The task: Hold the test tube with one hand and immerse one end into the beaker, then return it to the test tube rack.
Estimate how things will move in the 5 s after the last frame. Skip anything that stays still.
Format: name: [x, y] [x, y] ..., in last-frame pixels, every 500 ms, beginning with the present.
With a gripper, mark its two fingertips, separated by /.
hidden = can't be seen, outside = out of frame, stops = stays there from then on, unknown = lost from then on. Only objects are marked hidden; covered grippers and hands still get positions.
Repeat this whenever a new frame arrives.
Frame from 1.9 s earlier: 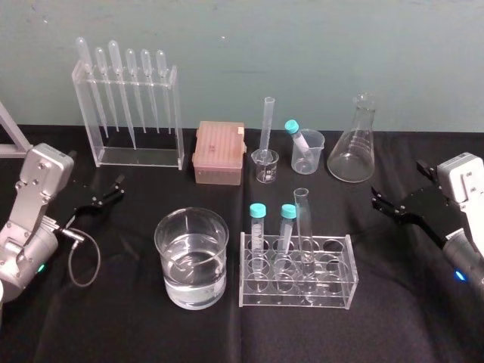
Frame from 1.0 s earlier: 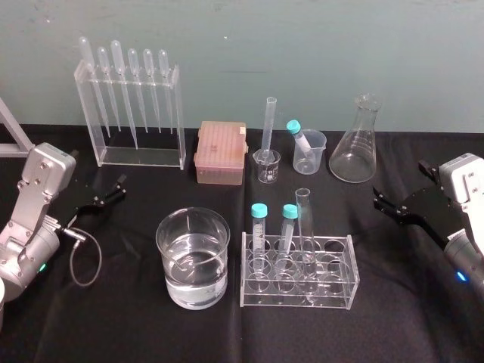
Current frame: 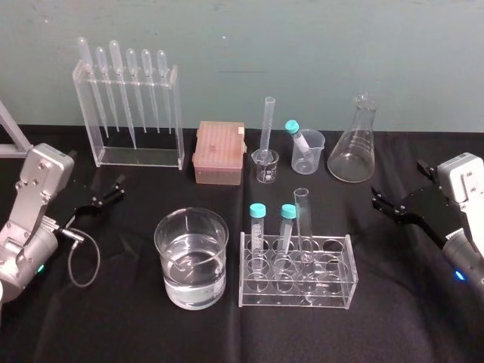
robot's right gripper: [371, 182]/[414, 162] [371, 182]/[414, 162] [393, 131]/[439, 111] [336, 87]/[380, 58] [299, 116]/[338, 84] [271, 145]/[307, 115] [261, 178]/[295, 153] [261, 201]/[295, 180] [261, 207]/[295, 186] [261, 206]/[295, 185] [267, 202]/[288, 188]

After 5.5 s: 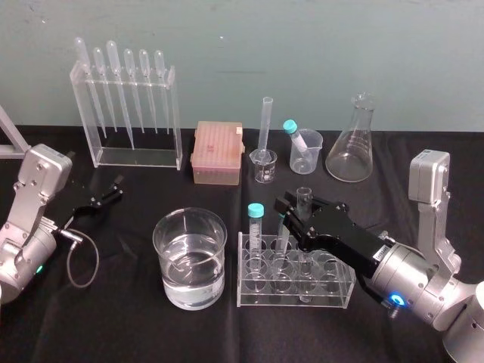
glass test tube: [305, 245] [305, 244] [310, 228] [318, 200] [319, 184] [318, 181] [318, 181] [318, 181] [311, 174] [266, 140] [216, 141]
robot's right gripper: [276, 198]/[283, 193] [276, 198]/[283, 194] [285, 182]/[292, 178] [298, 146]/[304, 142] [296, 129]/[303, 124] [294, 131]/[301, 126] [295, 130]/[302, 126] [295, 130]/[302, 126] [292, 127]/[299, 123] [240, 83]/[247, 76] [175, 92]/[180, 85]

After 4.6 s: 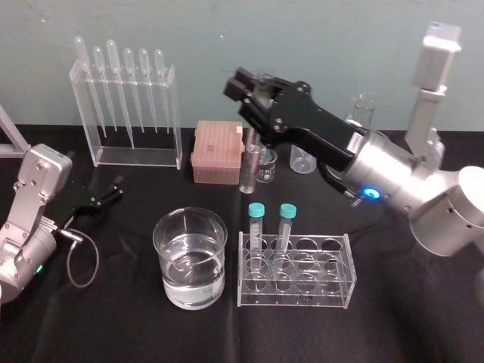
glass test tube: [256, 132] [206, 144] [178, 171] [168, 200] [171, 215] [175, 222] stops
robot's right gripper: [226, 81]/[232, 74] [165, 97]/[170, 90] [140, 126]/[144, 120] [125, 164]/[129, 157] [130, 184]/[133, 177] [136, 192]/[140, 186] stops

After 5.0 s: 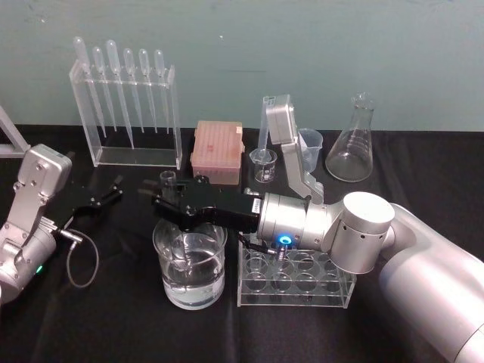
glass test tube: [175, 222] [175, 222] [175, 222] [174, 222] [174, 222] [174, 222] [174, 222] [174, 222] [174, 222] [174, 222] [178, 213]
robot's right gripper: [137, 192]/[141, 186] [137, 192]/[141, 186] [137, 192]/[141, 186] [137, 192]/[141, 186] [137, 192]/[141, 186] [137, 192]/[141, 186] [137, 192]/[141, 186] [137, 192]/[141, 186] [137, 192]/[141, 186] [137, 192]/[141, 186] [139, 182]/[143, 175]

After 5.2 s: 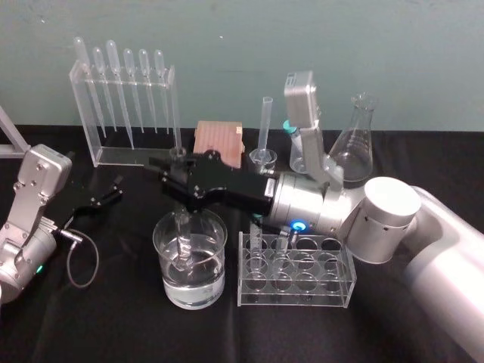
glass test tube: [181, 207] [208, 166] [260, 177] [292, 194] [305, 204] [309, 208] [316, 212] [324, 216] [321, 226] [318, 236] [315, 244]
robot's right gripper: [143, 168]/[148, 161] [164, 129]/[169, 120] [222, 137]/[229, 128] [258, 154]/[266, 146] [276, 160]/[284, 153] [279, 165]/[286, 158] [287, 168]/[294, 161] [297, 171]/[304, 165] [291, 180]/[298, 175] [291, 196]/[298, 191] [288, 201]/[295, 196]

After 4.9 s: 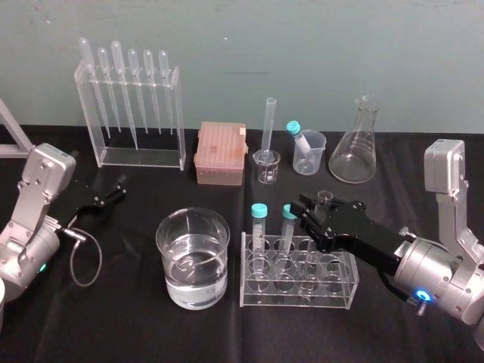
robot's right gripper: [288, 201]/[295, 196] [287, 201]/[296, 195] [278, 206]/[302, 188] [272, 200]/[305, 173] [299, 143]/[341, 106] [384, 129]/[432, 112] [365, 151]/[401, 143] [312, 170]/[342, 159] [316, 168]/[346, 157] stops

